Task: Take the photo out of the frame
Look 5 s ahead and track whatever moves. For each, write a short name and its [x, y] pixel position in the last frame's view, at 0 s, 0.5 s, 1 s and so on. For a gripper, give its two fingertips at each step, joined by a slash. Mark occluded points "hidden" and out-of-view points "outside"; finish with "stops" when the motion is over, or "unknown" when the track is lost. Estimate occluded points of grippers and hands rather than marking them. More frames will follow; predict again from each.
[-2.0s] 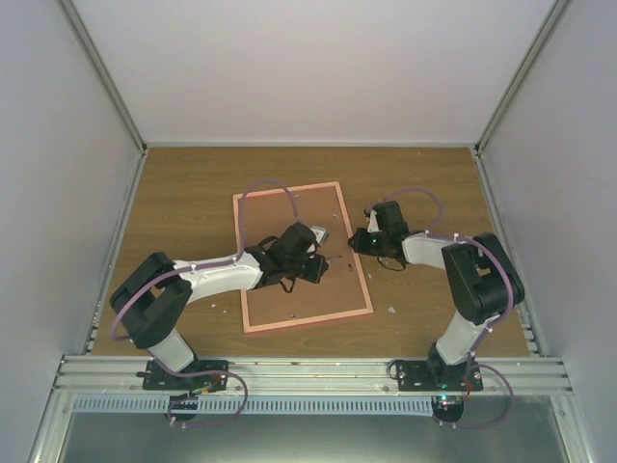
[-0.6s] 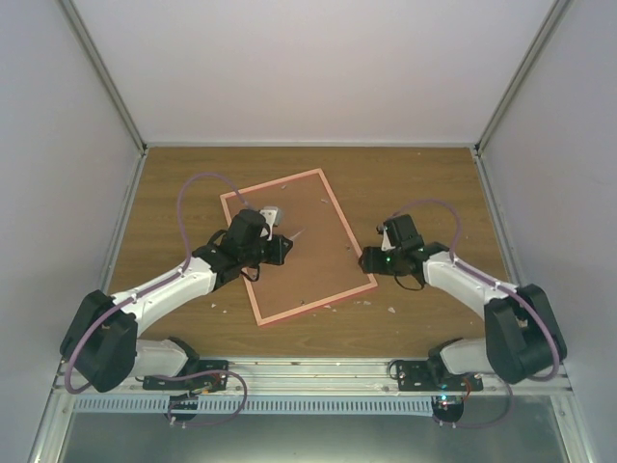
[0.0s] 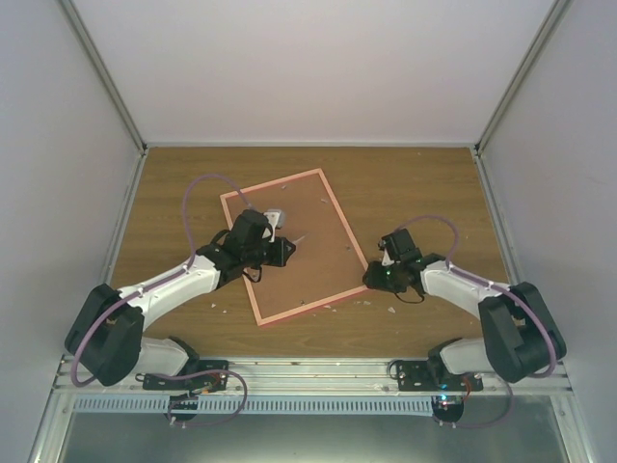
pink picture frame: [293, 242] [295, 229] [301, 221] [304, 224] [307, 227] [308, 227] [307, 227] [305, 228] [286, 251] [282, 260] [283, 261]
brown backing board: [293, 242] [295, 229] [301, 221] [304, 224] [307, 227] [308, 227] [307, 227] [305, 228] [286, 251] [282, 260] [283, 261]
small clear screwdriver: [289, 245] [290, 244] [287, 243] [288, 242] [288, 241] [289, 242] [289, 242] [289, 242] [294, 246] [309, 255] [322, 265]
robot's left gripper: [290, 247]/[294, 247] [290, 247]/[294, 248] [288, 245]/[292, 245] [287, 244]/[291, 244] [288, 244]/[291, 244] [289, 245]/[293, 245] [290, 245]/[293, 245] [289, 245]/[293, 245] [293, 248]/[297, 248] [306, 260]/[310, 261] [320, 269]/[323, 271]
robot's right gripper: [364, 280]/[376, 282] [370, 257]/[376, 257] [366, 229]/[385, 229] [336, 250]/[360, 245] [349, 265]/[375, 260] [363, 269]/[391, 274] [365, 260]/[385, 269] [372, 257]/[381, 261] [359, 241]/[366, 241] [350, 225]/[357, 223] [350, 237]/[359, 236]

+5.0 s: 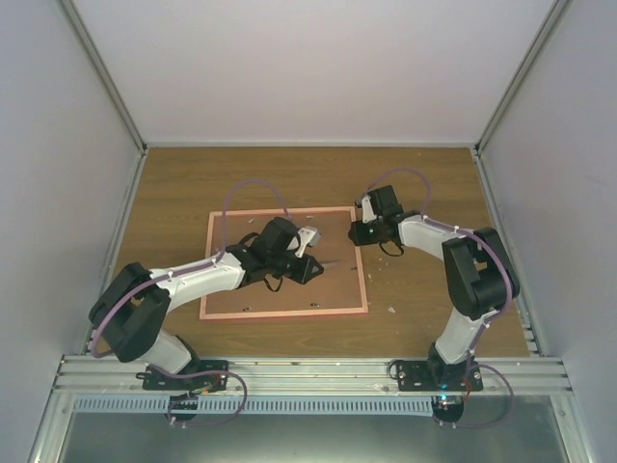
pink picture frame: [283, 261] [283, 261] [282, 262] [282, 262] [283, 263] [301, 259] [320, 255] [328, 253] stops
brown backing board: [283, 261] [283, 261] [282, 262] [282, 262] [283, 263] [301, 259] [320, 255] [328, 253] stops
small clear screwdriver: [321, 264] [331, 274] [335, 273] [333, 266] [329, 262] [284, 261] [238, 260] [216, 259] [219, 262] [221, 263] hidden
robot's left gripper: [319, 269]/[322, 271] [328, 279]/[332, 280] [333, 277]/[337, 279] [332, 271]/[336, 272] [328, 267]/[331, 268] [288, 247]/[292, 248] [227, 247]/[231, 245] [205, 256]/[208, 254] [194, 267]/[209, 254] [205, 272]/[227, 257] [236, 287]/[260, 275]
robot's right gripper: [350, 235]/[359, 234] [353, 244]/[358, 244] [353, 243]/[357, 243] [353, 243]/[357, 243] [354, 243]/[358, 243] [374, 245]/[378, 245] [399, 249]/[403, 250] stops

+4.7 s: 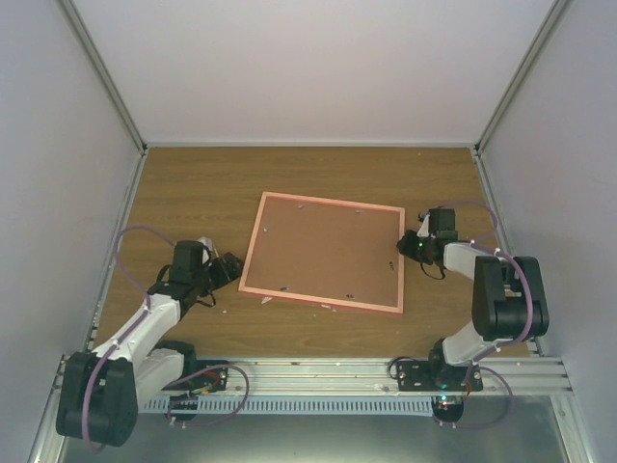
pink picture frame: [327, 249] [330, 248] [334, 244] [334, 238] [333, 234] [331, 231] [330, 231] [330, 227] [329, 218] stops
brown backing board: [327, 249] [330, 248] [334, 244] [334, 238] [333, 234] [331, 231] [330, 231] [330, 227] [329, 218] stops
robot's left gripper: [219, 276]/[242, 263] [240, 289]/[265, 277] [246, 275]/[270, 263] [246, 251]/[272, 241] [238, 243]/[264, 232] [231, 229]/[258, 218] [235, 230]/[262, 221] [241, 234]/[268, 226] [247, 247]/[273, 242] [243, 245]/[265, 240] [249, 247]/[259, 244]
robot's right gripper: [399, 244]/[403, 246] [400, 244]/[403, 246] [405, 242]/[409, 244] [400, 252]/[411, 257] [383, 256]/[402, 263] [379, 248]/[402, 255] [375, 265]/[396, 271] [374, 257]/[396, 264] [376, 225]/[401, 231] [359, 233]/[390, 229] [330, 251]/[359, 234]

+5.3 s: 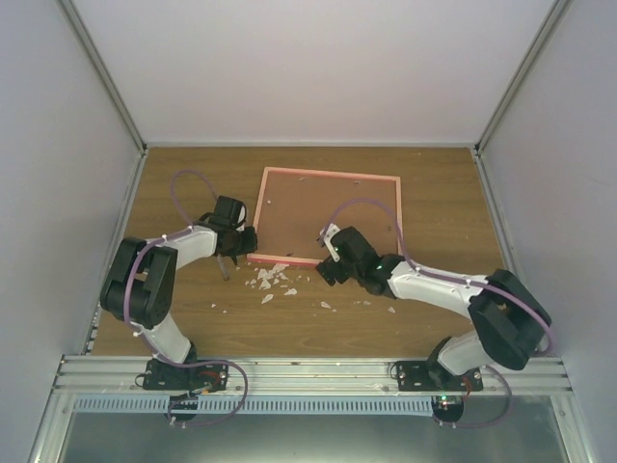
pink picture frame: [328, 217] [327, 218] [327, 219] [327, 219] [327, 219] [327, 217] [329, 214] [328, 210] [317, 186] [304, 172] [303, 169]
brown backing board: [328, 217] [327, 218] [327, 219] [327, 219] [327, 219] [327, 217] [329, 214] [328, 209] [318, 185] [305, 171] hidden
robot's left gripper: [250, 245]/[256, 244] [251, 249]/[256, 248] [250, 250]/[255, 249] [250, 248]/[255, 248] [249, 249]/[254, 248] [249, 245]/[254, 244] [248, 239]/[254, 238] [219, 205]/[238, 200] [208, 210]/[232, 202] [209, 212]/[234, 204] [212, 213]/[236, 205]
robot's right gripper: [321, 263]/[347, 240] [316, 281]/[335, 253] [317, 271]/[335, 247] [318, 263]/[331, 243] [317, 257]/[325, 239] [320, 257]/[325, 243] [321, 252]/[323, 245] [318, 241]/[320, 235] [313, 210]/[318, 204] [315, 195]/[321, 190] [324, 189]/[330, 184]

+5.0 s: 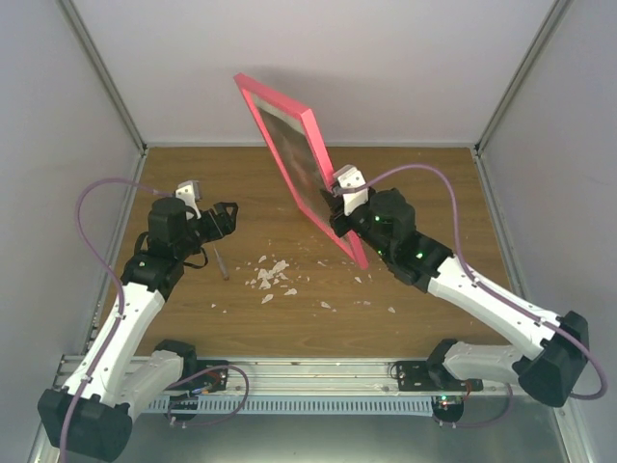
pink picture frame: [303, 169] [325, 174] [338, 187] [338, 211] [338, 235] [338, 241] [338, 241] [338, 241] [337, 241] [333, 238] [329, 241]
sunset photo: [300, 169] [322, 176] [335, 189] [337, 212] [337, 235] [336, 242] [336, 242] [336, 242] [336, 242] [333, 240] [328, 243]
white mat border: [300, 168] [322, 175] [336, 188] [337, 212] [337, 235] [337, 242] [336, 242] [336, 242] [336, 242] [333, 240] [328, 243]
robot's left gripper: [212, 213]/[236, 205] [215, 214]/[239, 206] [223, 218]/[246, 210] [229, 231]/[252, 224] [233, 242]/[256, 234] [240, 261]/[262, 252] [240, 268]/[263, 259] [242, 263]/[268, 255] [257, 249]/[282, 246] [263, 259]/[286, 259] [268, 282]/[289, 282]
robot's right gripper: [323, 189]/[330, 184] [348, 187]/[354, 185] [372, 196]/[375, 196] [378, 211]/[380, 212] [382, 236]/[384, 240] [379, 247]/[382, 253] [382, 245]/[399, 258] [385, 249]/[408, 260] [376, 251]/[397, 260] [373, 238]/[391, 245] [366, 231]/[384, 235]

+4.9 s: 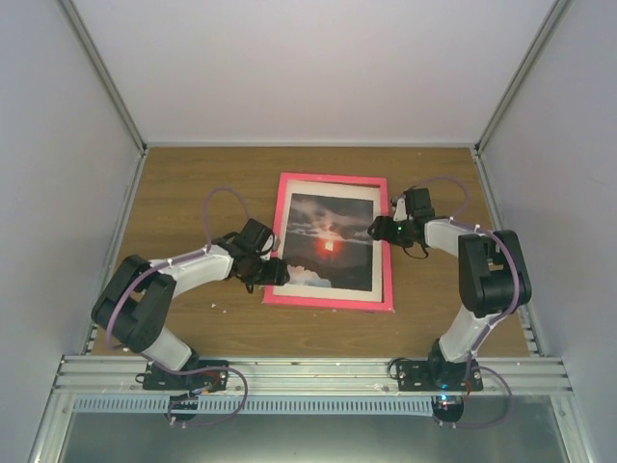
pink picture frame: [331, 240] [315, 245] [315, 245] [315, 245] [317, 248] [349, 219] [403, 202] [426, 210] [435, 214] stops
sunset photo: [330, 242] [314, 246] stops
white mat border: [330, 242] [314, 246] [314, 246] [314, 246] [318, 253] stops
robot's left gripper: [268, 278]/[289, 279] [254, 286]/[278, 284] [246, 282]/[272, 278] [240, 276]/[266, 270] [238, 271]/[264, 264] [238, 260]/[264, 254] [236, 257]/[266, 252] [238, 259]/[269, 255] [237, 260]/[269, 257] [237, 264]/[269, 260] [238, 270]/[270, 266]
robot's right gripper: [368, 231]/[386, 236] [352, 235]/[372, 237] [361, 237]/[381, 238] [360, 248]/[373, 248] [367, 244]/[374, 244] [403, 216]/[409, 215] [458, 198]/[465, 198] [491, 210]/[498, 210] [486, 217]/[492, 217] [481, 213]/[495, 213] [440, 207]/[462, 208]

